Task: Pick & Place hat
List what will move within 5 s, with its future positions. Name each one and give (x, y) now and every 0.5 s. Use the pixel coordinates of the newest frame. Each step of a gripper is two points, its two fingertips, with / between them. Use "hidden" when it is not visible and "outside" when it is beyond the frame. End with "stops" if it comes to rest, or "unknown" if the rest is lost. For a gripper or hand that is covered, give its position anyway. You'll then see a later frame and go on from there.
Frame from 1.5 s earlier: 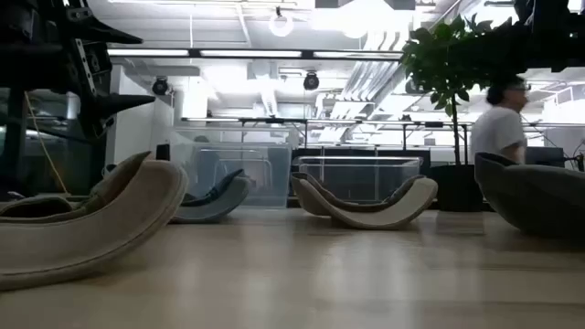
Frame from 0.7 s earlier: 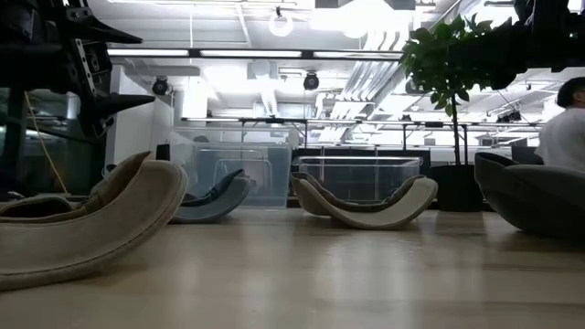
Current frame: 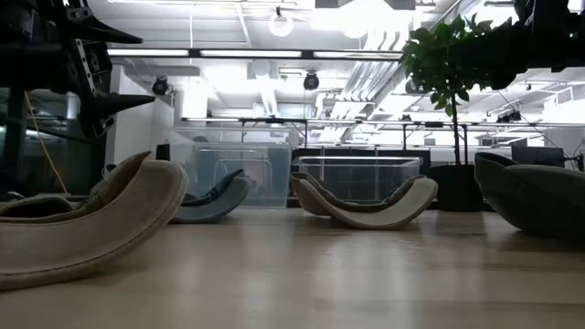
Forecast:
robot's right gripper: (447, 50)/(447, 52) (447, 50)/(447, 52) (447, 50)/(447, 52) (447, 50)/(447, 52) (447, 50)/(447, 52) (447, 50)/(447, 52) (447, 50)/(447, 52) (447, 48)/(447, 50) (447, 55)/(447, 56) (461, 58)/(461, 60) (534, 89)/(538, 93)

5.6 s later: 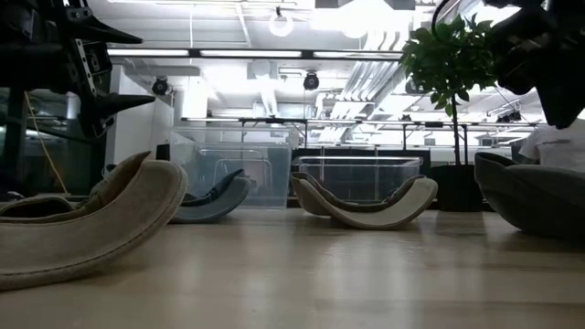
dark gray cap: (541, 196) (541, 196) (541, 196) (541, 196) (541, 196) (541, 197) (538, 198) (535, 200) (526, 201) (519, 172) (480, 107)
tan cap: (364, 205) (364, 205) (364, 205) (364, 205) (364, 205) (364, 205) (364, 205) (364, 205) (364, 205) (359, 204) (342, 201)
robot's right gripper: (556, 125)/(563, 128) (562, 131)/outside outside outside outside outside outside outside outside (576, 73)/(576, 74) (455, 25)/(455, 25)

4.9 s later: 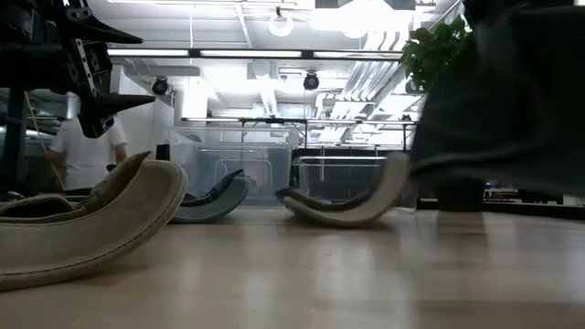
dark gray cap: (505, 114) (413, 88) (386, 82) (363, 91) (358, 114) (353, 136) (349, 158) (347, 165) (353, 168) (361, 169) (361, 169)
tan cap: (349, 201) (324, 201) stops
robot's right gripper: (488, 28)/(488, 28) (425, 20)/(425, 20) (402, 23)/(402, 24) (383, 46)/(383, 46) (369, 53)/(369, 53) (374, 96)/(374, 96) (373, 117)/(374, 117) (376, 125)/(381, 132) (373, 120)/(388, 140) (402, 125)/(423, 144) (416, 127)/(439, 146)

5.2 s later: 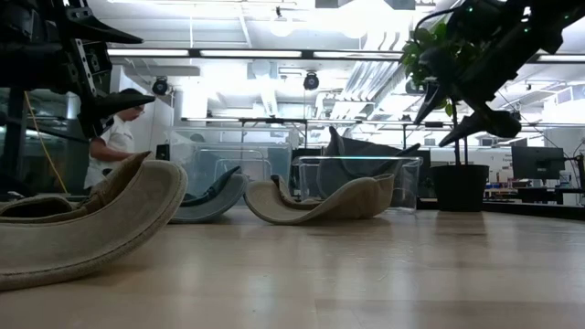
tan cap: (324, 201) (324, 201) (324, 201) (324, 201) (324, 201) (324, 201) (324, 201) (323, 200) (323, 199) (332, 159) (332, 108)
robot's right gripper: (414, 124)/(437, 145) (414, 113)/(428, 135) (426, 119)/(414, 130) (403, 132)/(381, 125) (402, 146)/(372, 131) (382, 188)/(356, 169) (376, 211)/(350, 192) (367, 209)/(348, 193) (358, 199)/(356, 197) (357, 142)/(357, 141) (357, 89)/(357, 88)

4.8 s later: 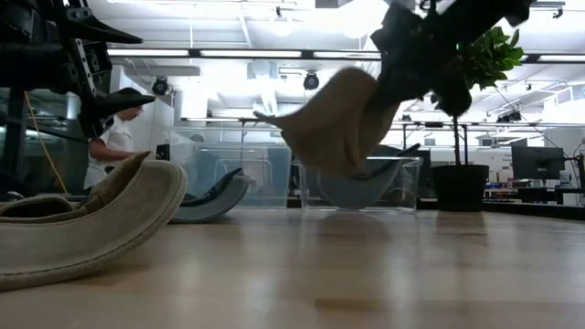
tan cap: (336, 124) (323, 75) (325, 66) (326, 64) (326, 64) (325, 63) (322, 58) (313, 63) (303, 66) (298, 46) (292, 26)
robot's left gripper: (150, 98)/(140, 47) (150, 98)/(140, 46) (152, 100)/(144, 50) (154, 103)/(151, 56) (154, 93)/(149, 44) (154, 83)/(149, 32) (155, 86)/(153, 38) (169, 79)/(169, 31) (197, 52)/(204, 4) (212, 45)/outside (226, 50)/outside
robot's right gripper: (362, 109)/(362, 109) (353, 61)/(353, 61) (358, 50)/(358, 50) (359, 50)/(359, 49) (359, 48)/(359, 48) (359, 48)/(359, 48) (359, 48)/(359, 48) (349, 45)/(348, 45) (326, 32)/(325, 32) outside outside

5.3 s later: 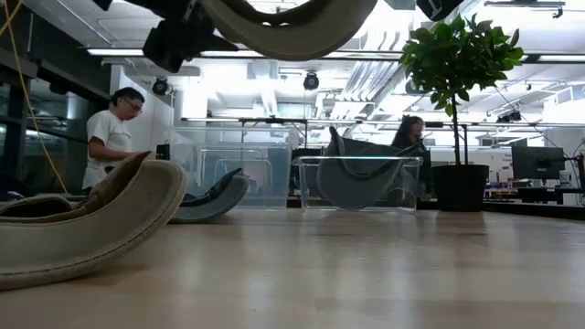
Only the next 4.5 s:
tan cap: (289, 16) (287, 20) (285, 23) (276, 48) (268, 42) (257, 50) (248, 84) (248, 119) (242, 145) (232, 163)
robot's left gripper: (239, 41)/outside (245, 25)/(252, 13) (249, 19)/(249, 19) (250, 16)/(250, 16) (260, 2)/(260, 2) (245, 15)/(245, 15) (233, 64)/(233, 64) (241, 99)/(241, 99) (225, 116)/(228, 114) (211, 123)/(232, 113)
robot's right gripper: outside outside outside (354, 14)/outside (405, 56)/(399, 57) (401, 55)/(404, 65) (388, 58)/(395, 69) stops

